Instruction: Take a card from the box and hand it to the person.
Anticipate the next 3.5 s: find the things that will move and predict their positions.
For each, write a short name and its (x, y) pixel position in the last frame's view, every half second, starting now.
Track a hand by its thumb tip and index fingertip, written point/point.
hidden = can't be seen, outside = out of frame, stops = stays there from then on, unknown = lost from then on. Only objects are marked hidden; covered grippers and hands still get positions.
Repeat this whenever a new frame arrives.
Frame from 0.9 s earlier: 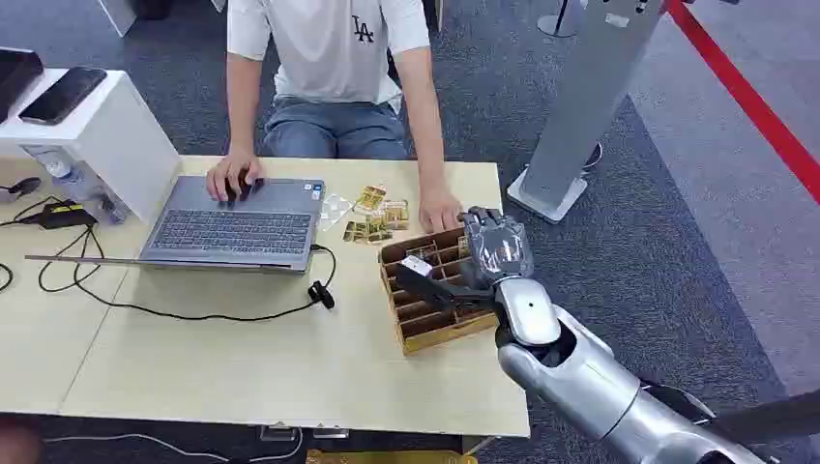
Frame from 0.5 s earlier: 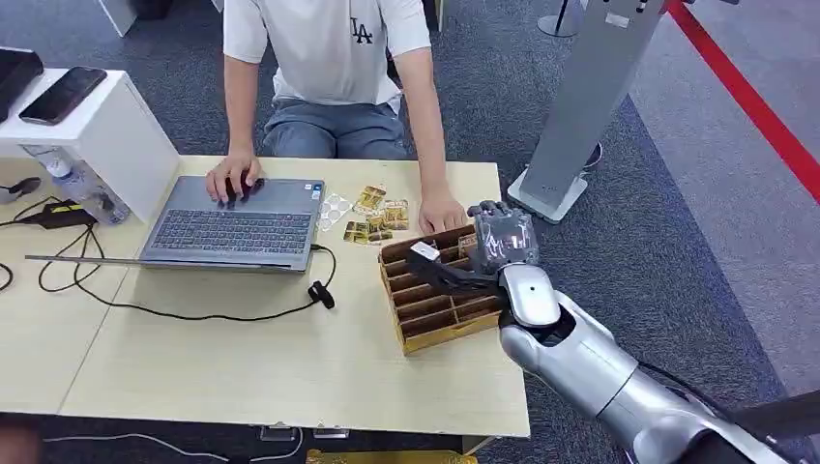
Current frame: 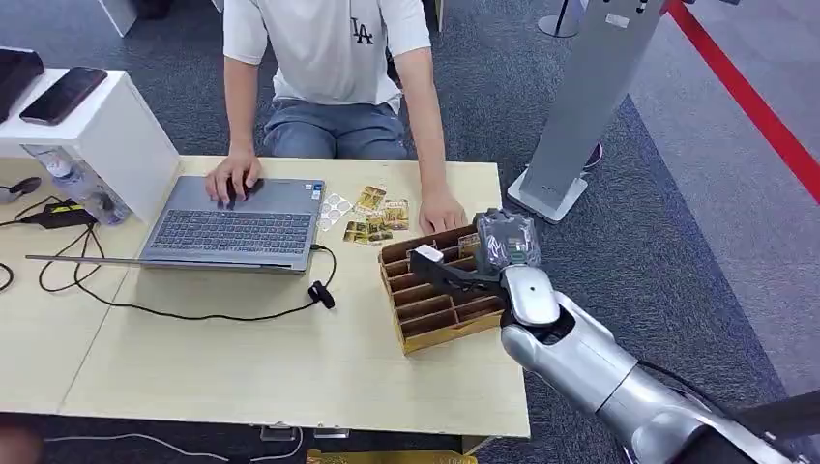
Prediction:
small gold card: (473, 242) (473, 242) (474, 245) (475, 245) (464, 225) (453, 204) (432, 209) (398, 208)
five-fingered robot hand: (479, 250)/(477, 222) (479, 251)/(478, 228) (480, 250)/(478, 235) (482, 250)/(479, 236) (475, 231)/(473, 219) (469, 213)/(467, 203) (453, 220)/(452, 210) (457, 221)/(446, 194)
human hand on the right: (423, 219)/(429, 232) (423, 219)/(429, 232) (423, 220)/(429, 232) (423, 220)/(429, 232) (417, 215)/(427, 229) (411, 210)/(424, 226) (398, 205)/(413, 216) (388, 198)/(401, 206)

